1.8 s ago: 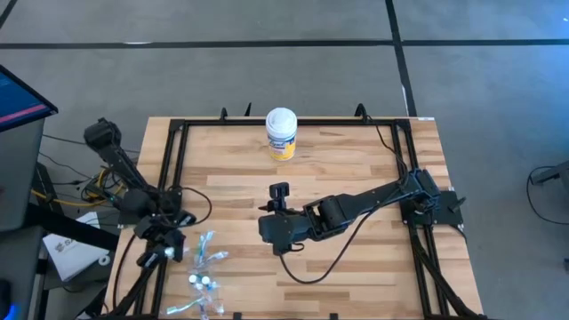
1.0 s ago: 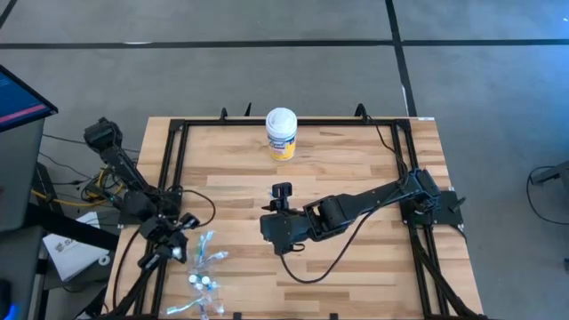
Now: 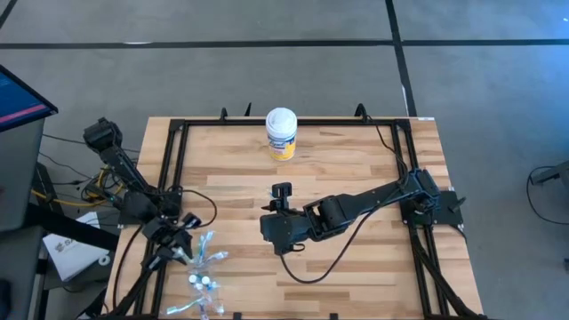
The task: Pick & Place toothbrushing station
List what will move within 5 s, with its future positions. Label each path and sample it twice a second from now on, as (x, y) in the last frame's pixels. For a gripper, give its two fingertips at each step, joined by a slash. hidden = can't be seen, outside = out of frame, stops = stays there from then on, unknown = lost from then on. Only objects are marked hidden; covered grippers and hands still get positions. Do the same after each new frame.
small toothpaste tube: (183, 256) (188, 257) (190, 257) (191, 257) (193, 258) (197, 260) stops
robot's left gripper: (190, 260)/(186, 265) (195, 261)/(192, 264) (196, 259)/(191, 265) (198, 262)/(197, 263) (200, 265)/(200, 265) (204, 268)/(204, 268) (205, 266)/(202, 269) (204, 262)/(198, 269) (206, 258)/(201, 264) (206, 262)/(205, 262) (206, 262)/(206, 262)

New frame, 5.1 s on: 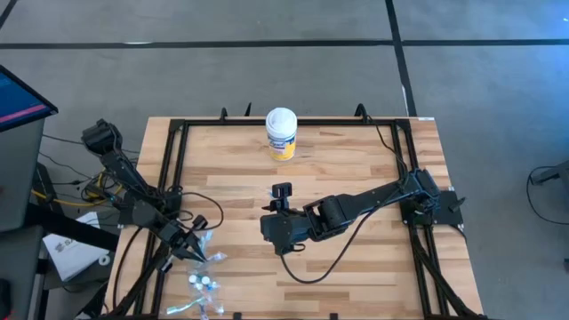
robot's left gripper: (205, 261)/(205, 262) (205, 258)/(201, 263) (210, 229)/(207, 235) (219, 205)/(218, 211) (217, 192)/(216, 198) (211, 181)/(211, 187) (217, 189)/(217, 194) (219, 190)/(218, 194) stops
robot's right gripper: (263, 217)/(263, 208) (265, 217)/(265, 208) (265, 217)/(265, 208) (270, 217)/(271, 208) (281, 222)/(282, 214) (276, 224)/(278, 217) (275, 204)/(279, 198) (279, 205)/(283, 199) (275, 199)/(280, 194) (272, 205)/(276, 200) (270, 201)/(273, 195)

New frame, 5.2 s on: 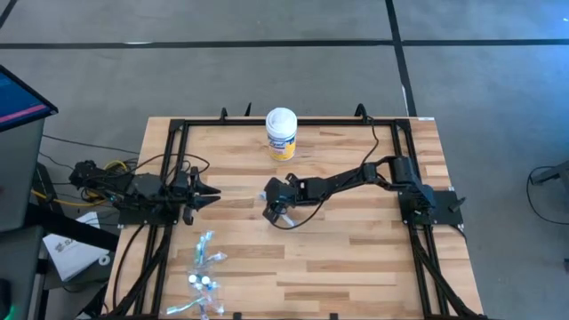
robot's right gripper: (268, 200)/(272, 195) (267, 201)/(270, 195) (267, 202)/(270, 196) (268, 203)/(270, 200) (272, 203)/(272, 203) (266, 202)/(266, 202) (263, 206)/(267, 198) (263, 205)/(267, 197) (264, 205)/(267, 200) (269, 205)/(270, 202) (268, 206)/(268, 206)

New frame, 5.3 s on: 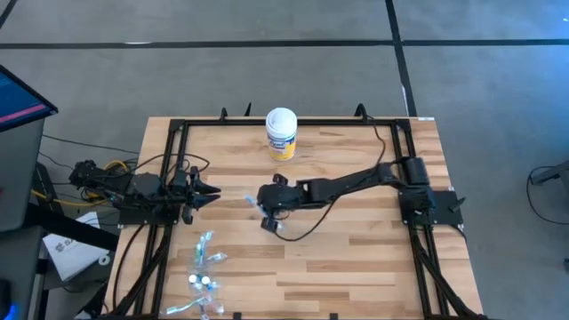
blue toothbrush: (263, 212) (244, 204) (237, 202) (237, 202) (237, 202) (237, 201) (237, 199) (231, 202) (221, 211) (208, 229) (195, 238)
robot's left gripper: (222, 191)/(221, 196) (222, 190)/(221, 195) (221, 189)/(220, 194) (232, 196)/(231, 202) (232, 190)/(230, 199) (236, 189)/(235, 198) (238, 193)/(238, 197) (237, 197)/(237, 197) (227, 207)/(227, 208) (212, 226)/(212, 226) (198, 240)/(198, 241)
robot's right gripper: (258, 204)/(258, 204) (241, 197)/(241, 197) (234, 193)/(234, 193) (234, 193)/(234, 193) (234, 193)/(234, 193) (234, 192)/(234, 192) (234, 192)/(234, 192) (234, 198)/(235, 195) (236, 204)/(237, 195) stops

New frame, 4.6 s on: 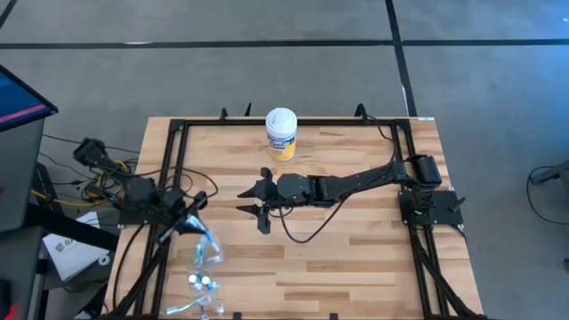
blue toothbrush: (205, 233) (193, 239) (180, 240) (185, 246) (187, 248) (188, 250) (190, 252) (194, 254) (197, 254) stops
robot's left gripper: (209, 231)/(209, 231) (196, 239)/(196, 240) (183, 240)/(183, 241) (188, 247)/(188, 247) (182, 244)/(181, 244) (187, 248)/(186, 249) (191, 248)/(191, 248) (196, 251)/(196, 252) (199, 251)/(197, 254) stops
robot's right gripper: (237, 207)/(238, 197) (237, 208)/(238, 198) (237, 208)/(238, 199) (238, 209)/(239, 200) (238, 210)/(239, 201) (238, 210)/(239, 201) (238, 210)/(239, 201) (239, 208)/(240, 199) (239, 207)/(240, 198) (239, 213)/(239, 204) (234, 222)/(233, 212)

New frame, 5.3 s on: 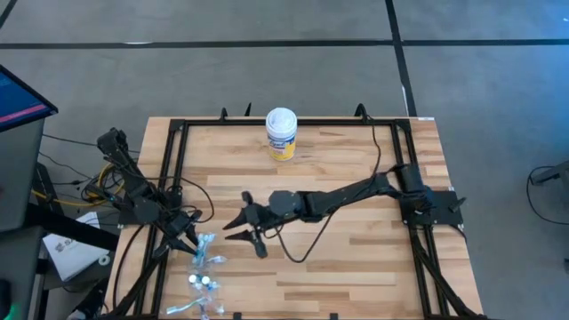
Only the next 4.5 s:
robot's left gripper: (203, 249)/(199, 254) (203, 249)/(199, 254) (205, 247)/(201, 251) (209, 241)/(205, 246) (206, 245)/(202, 249) (206, 244)/(202, 249) (206, 243)/(202, 248) (207, 240)/(200, 250) (208, 231)/(201, 242) (213, 214)/(208, 225)
robot's right gripper: (226, 235)/(225, 227) (209, 248)/(207, 240) (206, 246)/(204, 239) (207, 244)/(206, 237) (207, 244)/(206, 237) (208, 246)/(207, 239) (208, 246)/(207, 239) (208, 246)/(207, 239) (208, 245)/(207, 238) (209, 235)/(207, 227)

